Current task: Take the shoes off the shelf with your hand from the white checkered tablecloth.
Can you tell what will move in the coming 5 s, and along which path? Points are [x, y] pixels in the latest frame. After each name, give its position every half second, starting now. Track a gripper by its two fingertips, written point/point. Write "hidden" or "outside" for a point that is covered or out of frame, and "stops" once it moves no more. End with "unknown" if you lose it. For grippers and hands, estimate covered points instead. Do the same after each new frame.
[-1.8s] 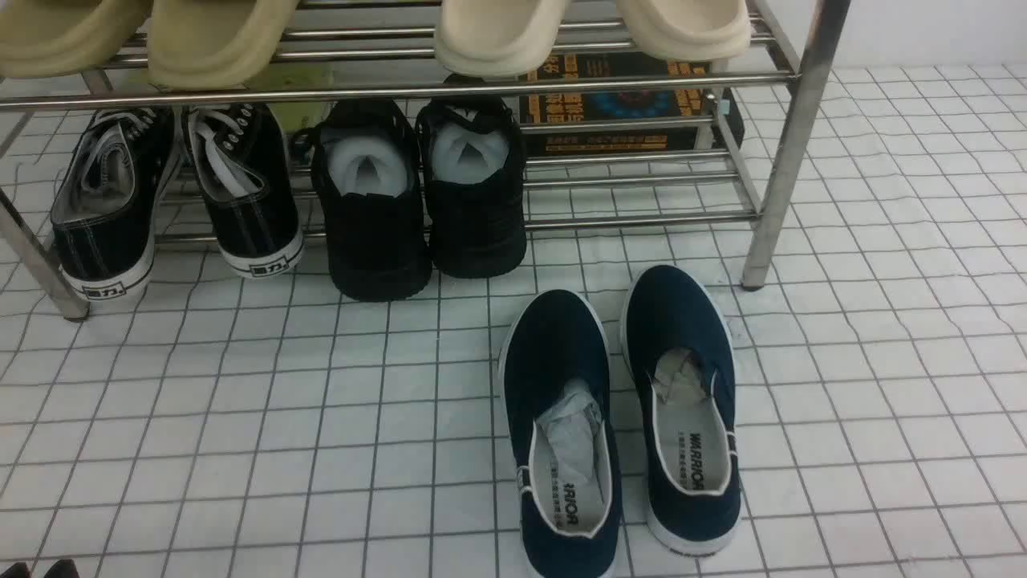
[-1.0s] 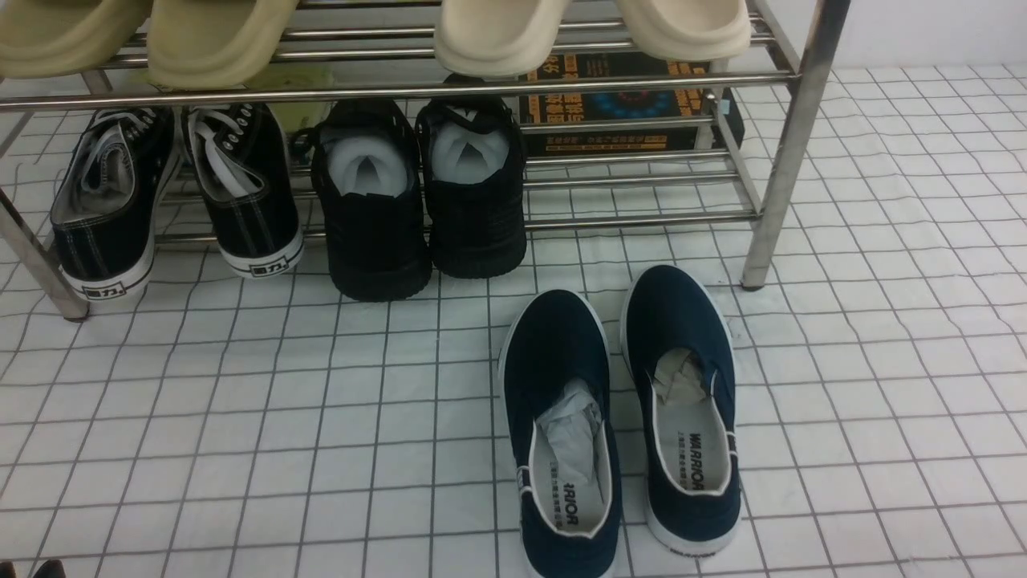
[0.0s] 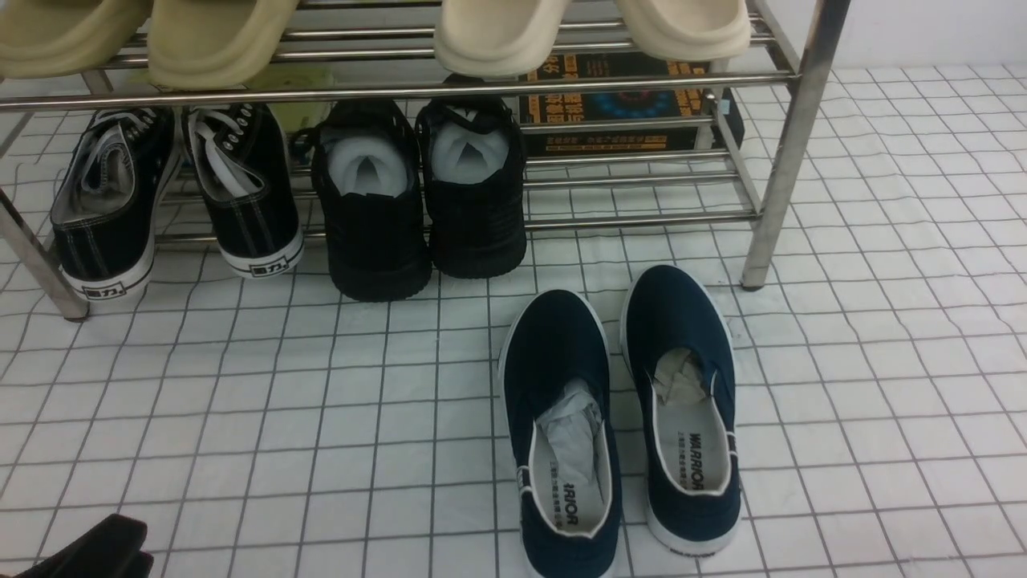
black canvas sneaker with white laces: [112, 196] [112, 196] [112, 196] [112, 196] [112, 196] [112, 201] [95, 225] [64, 328] [80, 398] [85, 424] [85, 424]
robot's left gripper: [137, 563]/[131, 535] [54, 440]/[54, 439] [206, 408]/[206, 408] [15, 238]/[18, 236] [10, 231]/[59, 205] [42, 257]/[88, 231] [33, 277]/[35, 276] outside outside outside [177, 217]/[181, 214]

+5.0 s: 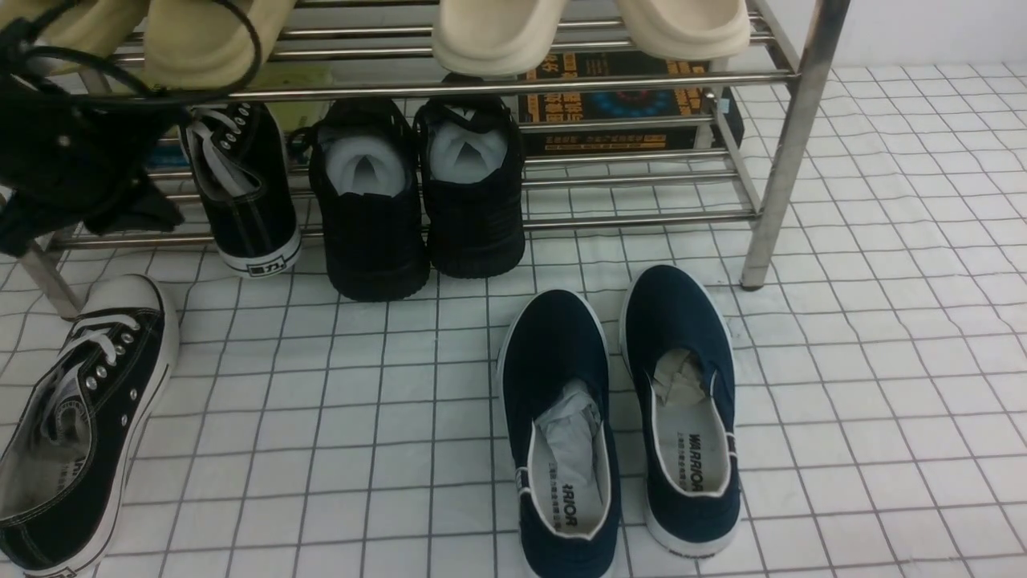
black canvas sneaker with white laces: [242, 181] [242, 181] [242, 181] [242, 181] [224, 270] [206, 360] [210, 396] [213, 409] stops
robot's left gripper: [177, 217]/[181, 214] [195, 216]/[237, 180] [191, 201]/[232, 162] [219, 233]/[237, 217] [100, 295]/[104, 293] [130, 419]/[134, 418] [148, 444]/[153, 443] [79, 436]/[137, 426] outside [74, 510]/[75, 510] [27, 517]/[29, 516]

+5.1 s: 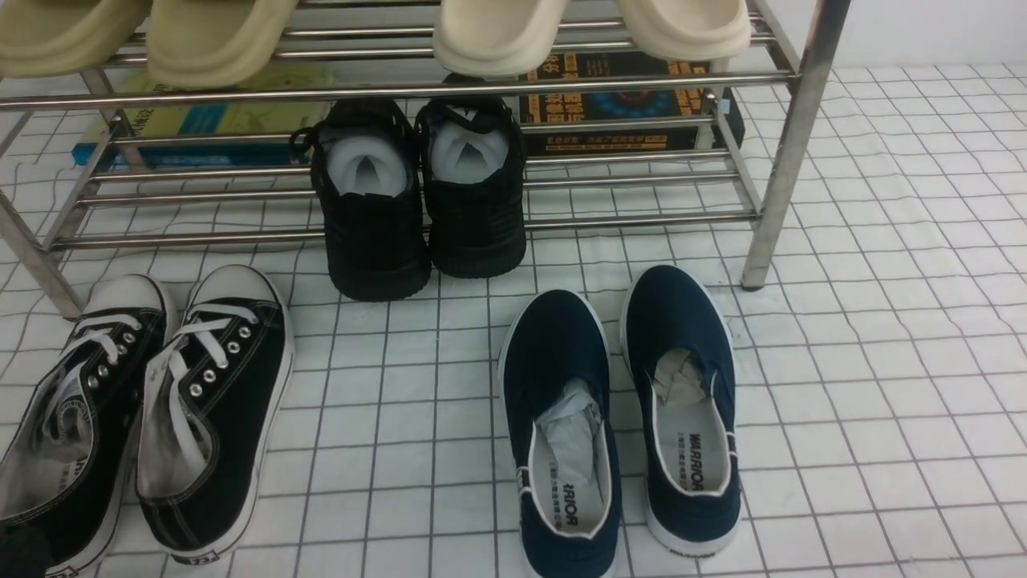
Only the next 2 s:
robot's left gripper: [33, 549]/[37, 549] outside stops

